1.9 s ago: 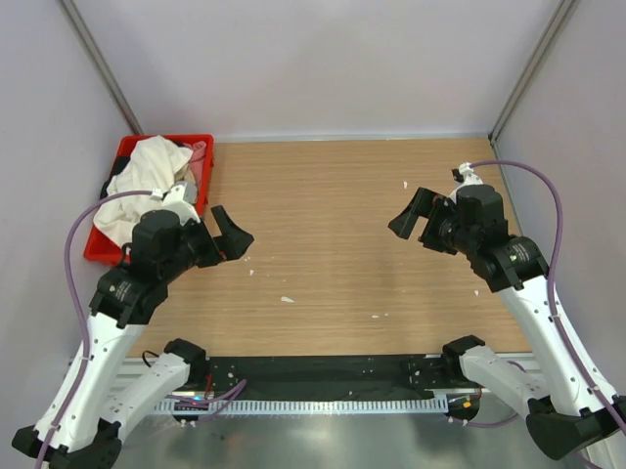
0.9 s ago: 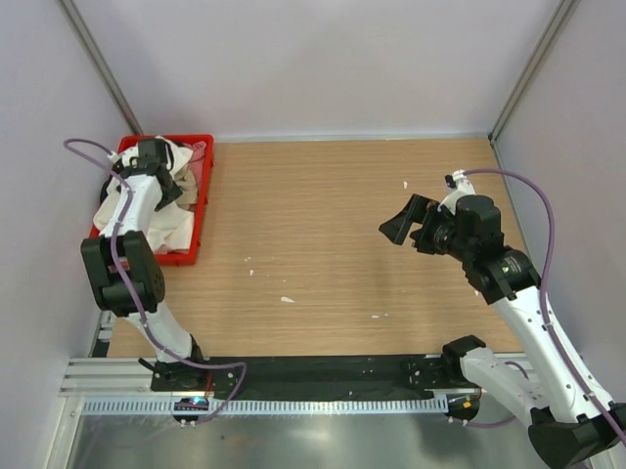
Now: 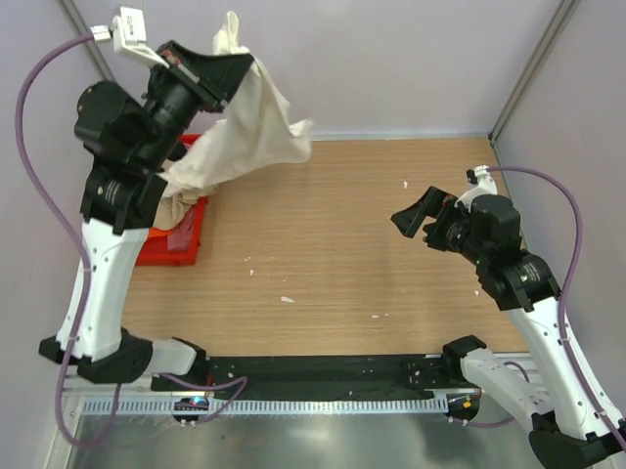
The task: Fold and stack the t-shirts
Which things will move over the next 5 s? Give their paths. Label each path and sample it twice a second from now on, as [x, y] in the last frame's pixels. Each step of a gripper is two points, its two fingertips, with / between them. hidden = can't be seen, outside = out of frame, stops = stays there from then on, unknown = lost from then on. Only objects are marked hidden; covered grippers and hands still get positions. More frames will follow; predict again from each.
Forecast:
cream white t-shirt: [243, 132] [330, 249] [331, 250] [331, 250] [331, 250] [331, 250] [331, 250] [331, 250] [335, 248] [358, 239] [358, 239]
beige t-shirt: [164, 200] [182, 194] [182, 193] [181, 191] [178, 186] [124, 194] [151, 201] stops
robot's left gripper: [254, 55]/[254, 55] [282, 282]/[303, 276] [212, 215]/[242, 203] [222, 208]/[231, 209] [182, 165]/[182, 165] [92, 141]/[92, 141] [183, 186]/[207, 184] [239, 209]/[262, 209] [234, 253]/[257, 250] [240, 235]/[264, 230] [251, 267]/[272, 260]
robot's right gripper: [394, 216]/[424, 226] [398, 228]/[427, 241] [373, 232]/[398, 241] [365, 225]/[389, 234] [364, 221]/[387, 229] [362, 217]/[385, 225] [371, 220]/[395, 228] [399, 251]/[418, 262] [424, 265]/[437, 275] [444, 196]/[455, 204] [358, 224]/[371, 236]

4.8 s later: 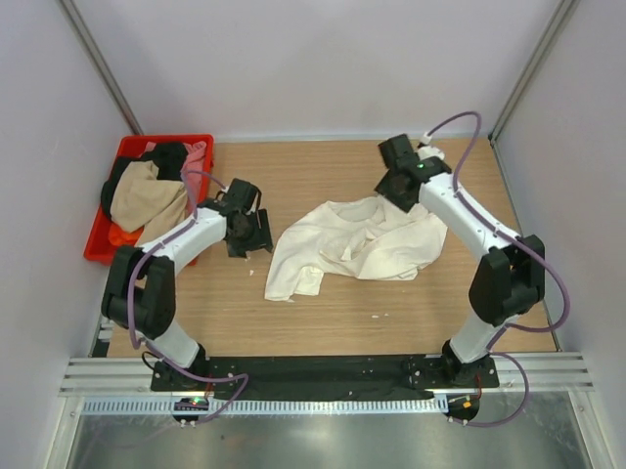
cream white t-shirt: [358, 239] [358, 239] [358, 239] [358, 239] [358, 239] [358, 239] [358, 239] [358, 239] [358, 239] [364, 237] [347, 176]
robot's left gripper: [248, 256]/[270, 250] [252, 271]/[273, 262] [254, 270]/[274, 261] [253, 268]/[274, 259] [255, 273]/[275, 265] [253, 285]/[271, 279] [267, 286]/[267, 286] [254, 275]/[261, 273] [258, 286]/[277, 281] [269, 289]/[269, 289] [193, 106]/[193, 106]
robot's right gripper: [386, 195]/[400, 205] [342, 238]/[353, 251] [326, 245]/[336, 260] [319, 252]/[329, 267] [328, 250]/[336, 266] [327, 256]/[335, 272] [345, 267]/[346, 267] [406, 268]/[407, 269] [444, 277]/[444, 278] [433, 266]/[434, 267] [480, 63]/[481, 64]

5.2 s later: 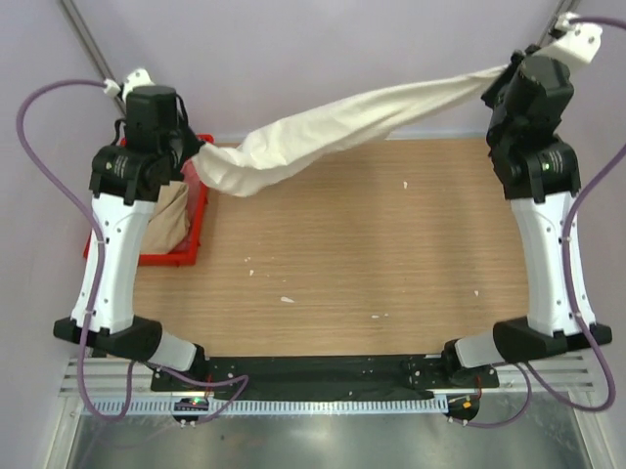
cream white t-shirt: [328, 129] [349, 223] [355, 217] [350, 225] [344, 220] [344, 220] [344, 220] [353, 214] stops
robot's left gripper: [193, 138]/[193, 138] [229, 256]/[229, 256] [218, 232]/[218, 232] [230, 236]/[230, 236] [232, 235]/[232, 235] [236, 232]/[236, 232] [238, 237]/[238, 237] [226, 231]/[226, 231] [228, 229]/[228, 229] [234, 229]/[234, 229] [238, 232]/[238, 232]
robot's right gripper: [510, 71]/[511, 72] [477, 237]/[477, 238] [505, 164]/[506, 165] [430, 133]/[431, 133] [403, 148]/[417, 152] [439, 215]/[449, 223] [429, 229]/[434, 234] [449, 221]/[449, 221] [439, 194]/[439, 194] [431, 187]/[438, 191] [439, 224]/[445, 229]

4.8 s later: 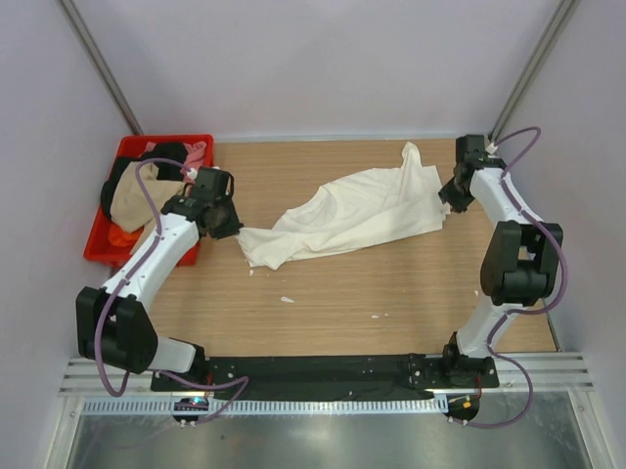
cream white t-shirt: [356, 212] [356, 212] [356, 212] [356, 212] [357, 212] [357, 212] [357, 212] [357, 212] [362, 215] [366, 220] [366, 226]
robot's left gripper: [237, 231]/[237, 231] [239, 233]/[239, 233] [238, 234]/[238, 234] [240, 233]/[240, 233] [238, 251]/[238, 251] [247, 252]/[247, 252] [252, 250]/[252, 250] [251, 250]/[251, 250] [247, 249]/[248, 248] [239, 270]/[251, 265] [243, 287]/[257, 280]
robot's right gripper: [445, 204]/[451, 210] [436, 225]/[441, 230] [439, 230]/[440, 230] [455, 231]/[455, 231] [453, 241]/[457, 244] [436, 231]/[445, 240] [436, 224]/[444, 232] [440, 229]/[441, 231] [461, 227]/[461, 227] [481, 238]/[481, 238] [487, 226]/[487, 226]

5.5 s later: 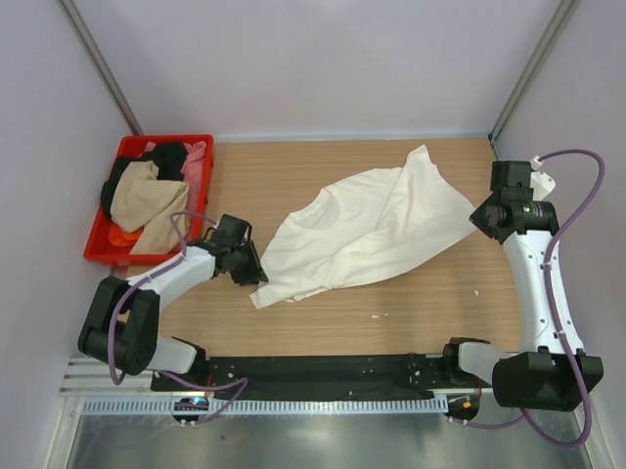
cream white t-shirt: [366, 228] [366, 225] [368, 221] [367, 222] [367, 221] [368, 217] [370, 212] [374, 237] [371, 249] [356, 164] [353, 150]
robot's left gripper: [261, 281]/[266, 279] [272, 222]/[272, 222] [244, 238]/[259, 234] [245, 266]/[257, 260] [248, 272]/[260, 266] [256, 263]/[258, 262] [245, 222]/[245, 222] [160, 188]/[160, 188] [224, 145]/[224, 145] [217, 48]/[217, 48] [212, 161]/[212, 161]
robot's right gripper: [483, 225]/[483, 225] [489, 227]/[489, 227] [482, 227]/[482, 227] [476, 224]/[476, 224] [473, 227]/[473, 227] [472, 228]/[472, 228] [488, 203]/[488, 203] [596, 181]/[596, 181] [505, 158]/[505, 158] [516, 60]/[516, 60] [530, 169]/[530, 169]

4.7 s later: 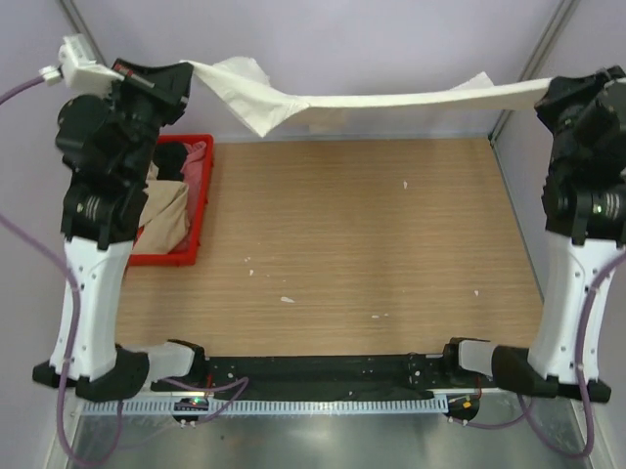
cream white t-shirt: [347, 99] [359, 196] [352, 224] [356, 223] [341, 262] [354, 225] [341, 147] [336, 193] [337, 228] stops
robot's left gripper: [189, 63]/[189, 63] [228, 228]/[228, 228] [225, 260]/[225, 260] [145, 185]/[145, 185] [153, 141]/[153, 141] [217, 63]/[217, 63] [162, 81]/[162, 81] [216, 223]/[216, 223] [225, 253]/[225, 253] [233, 246]/[233, 246] [238, 217]/[238, 217]
robot's right gripper: [555, 80]/[555, 80] [495, 237]/[495, 237] [488, 263]/[488, 263] [552, 192]/[552, 192] [545, 156]/[545, 156] [493, 86]/[493, 86] [540, 98]/[540, 98] [486, 243]/[486, 243] [476, 273]/[476, 273] [467, 270]/[467, 270] [466, 262]/[466, 262]

